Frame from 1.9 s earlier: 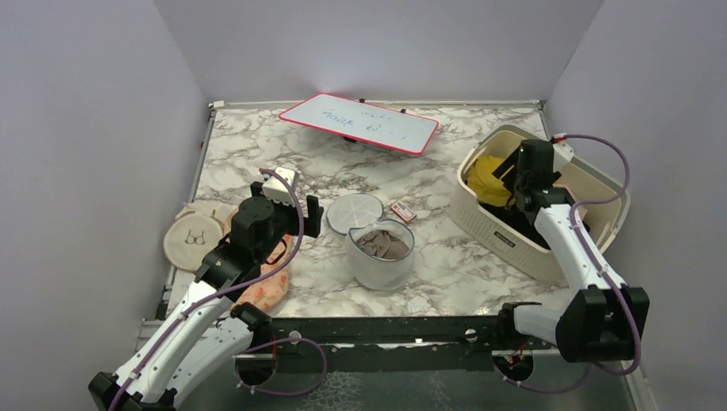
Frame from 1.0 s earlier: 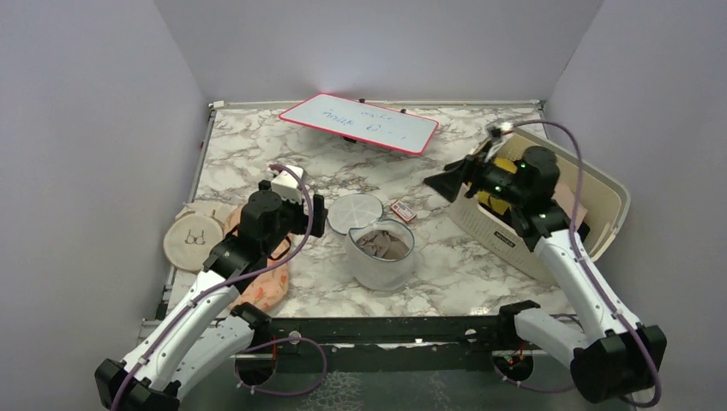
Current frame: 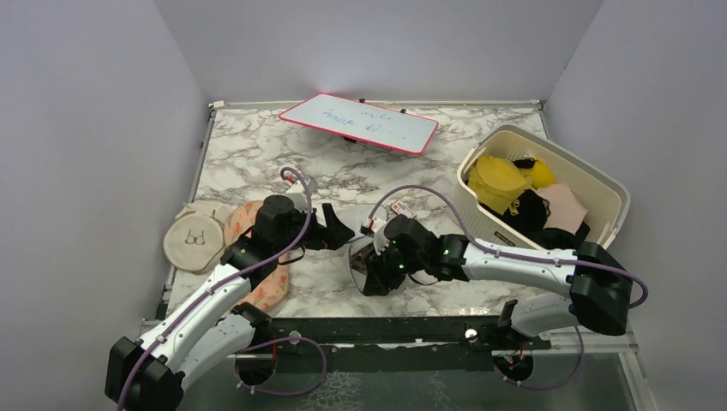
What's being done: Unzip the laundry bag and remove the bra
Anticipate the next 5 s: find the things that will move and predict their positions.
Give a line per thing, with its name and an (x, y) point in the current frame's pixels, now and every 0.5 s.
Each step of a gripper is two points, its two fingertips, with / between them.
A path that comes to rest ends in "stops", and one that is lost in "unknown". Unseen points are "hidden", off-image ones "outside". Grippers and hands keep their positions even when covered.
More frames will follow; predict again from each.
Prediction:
taupe bra: (378, 258) (383, 258) (384, 251) (382, 250) (383, 253) (381, 257) (381, 260) (380, 260) (380, 260) (383, 259) (376, 237)
robot's left gripper: (332, 230)/(353, 232) (338, 255)/(358, 255) (345, 256)/(364, 258) (353, 260)/(373, 264) (355, 259)/(372, 263) (358, 270)/(364, 271) stops
robot's right gripper: (364, 291)/(371, 284) (364, 294)/(376, 284) (362, 277)/(378, 265) (370, 277)/(382, 267) (370, 291)/(380, 283) (372, 263)/(389, 253) (369, 253)/(388, 240) (362, 262)/(385, 243) (370, 250)/(372, 249) (368, 243)/(370, 242) (370, 222)/(372, 221)

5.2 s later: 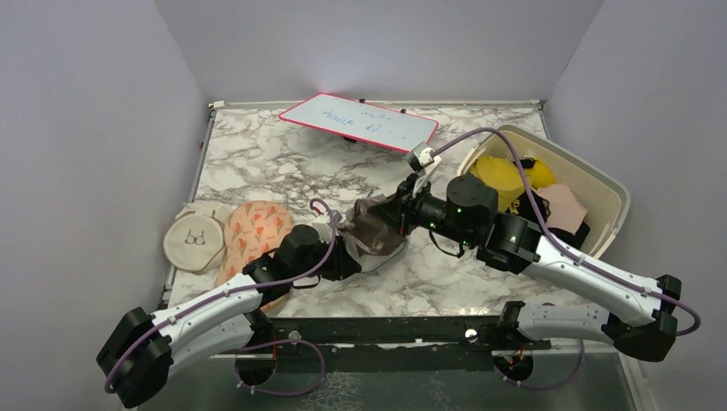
white mesh laundry bag: (367, 241) (362, 236) (360, 236) (357, 236) (357, 240) (355, 243) stops
taupe bra: (374, 228) (373, 219) (368, 234) (373, 223) (406, 205) (435, 178) (471, 145) (502, 163) (507, 181) (509, 179) (512, 175)
robot's left gripper: (359, 266)/(361, 267) (357, 262)/(359, 263) (351, 255)/(353, 255) (353, 259)/(355, 260) (346, 257)/(358, 259) (330, 233)/(360, 243) (308, 209)/(344, 222) (276, 200)/(317, 214) (275, 204)/(315, 219) (285, 205)/(323, 222) (301, 223)/(337, 232)
robot's right gripper: (369, 208)/(370, 206) (368, 200)/(370, 198) (356, 236)/(357, 234) (360, 208)/(362, 206) (416, 160)/(418, 158) (431, 154)/(434, 153) (501, 97)/(504, 97) (518, 130)/(521, 130) (513, 142)/(516, 143) (491, 166)/(510, 172) (484, 153)/(515, 159)

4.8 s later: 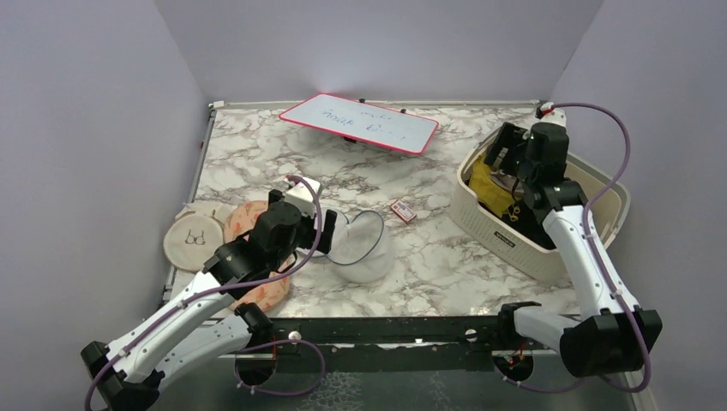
white mesh laundry bag: (350, 244) (350, 244) (350, 244) (350, 244) (351, 243) (354, 236) (361, 239) (361, 249) (357, 260) (355, 265) (353, 267)
robot's left gripper: (297, 211)/(334, 226) (290, 224)/(325, 220) (304, 255)/(313, 246) (305, 257)/(313, 249) (308, 245)/(310, 244) (311, 209)/(314, 209) (327, 210)/(329, 212) (347, 259)/(347, 262) (356, 291)/(354, 297) (367, 263)/(359, 303) (373, 263)/(367, 301)
robot's right gripper: (490, 148)/(520, 157) (472, 167)/(501, 170) (467, 172)/(493, 174) (468, 171)/(495, 172) (469, 171)/(495, 172) (460, 175)/(485, 172) (453, 180)/(476, 176) stops

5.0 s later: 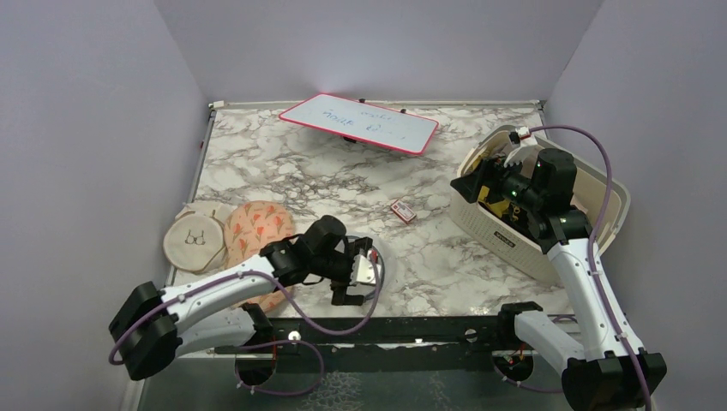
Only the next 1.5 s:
robot's left gripper: (373, 263)/(366, 301) (376, 254)/(372, 294) (350, 184)/(377, 215) (228, 96)/(279, 98)
robot's right gripper: (453, 181)/(475, 177) (452, 184)/(474, 180) (449, 188)/(471, 182) (464, 167)/(494, 148)

